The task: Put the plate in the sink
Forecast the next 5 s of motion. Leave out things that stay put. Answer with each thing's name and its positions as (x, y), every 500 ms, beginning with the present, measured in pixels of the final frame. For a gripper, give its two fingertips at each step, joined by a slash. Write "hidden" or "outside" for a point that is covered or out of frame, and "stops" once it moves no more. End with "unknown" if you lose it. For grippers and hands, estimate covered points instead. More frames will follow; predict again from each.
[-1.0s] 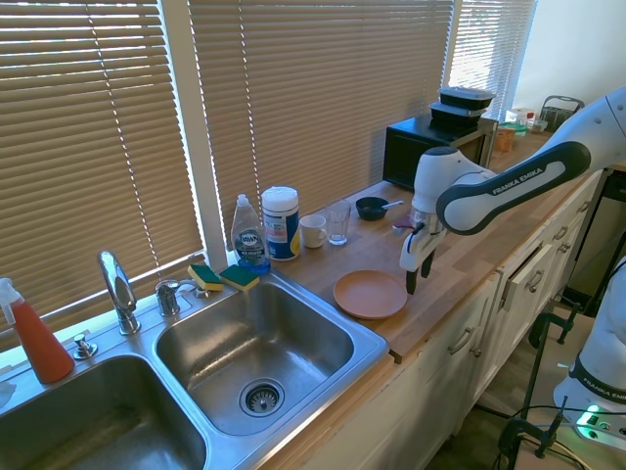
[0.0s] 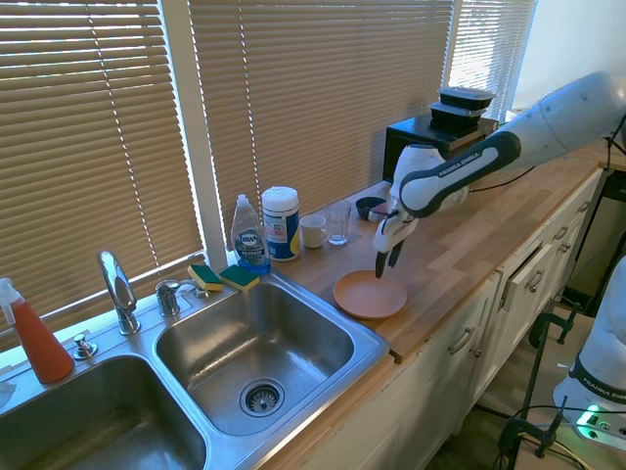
orange plate: (370, 294) (370, 294) (370, 294) (368, 296) (367, 300) (365, 301) (363, 299) (352, 291) (329, 292) (277, 328) (268, 355)
gripper: (392, 269)/(379, 280) (377, 276)/(366, 287) (379, 279)/(370, 289) (379, 283)/(371, 291) (375, 288)/(372, 292) (373, 289)/(372, 289) (372, 286)/(372, 286) (363, 273)/(363, 273) (345, 272)/(345, 272) (293, 300)/(293, 300) (272, 342)/(272, 342)

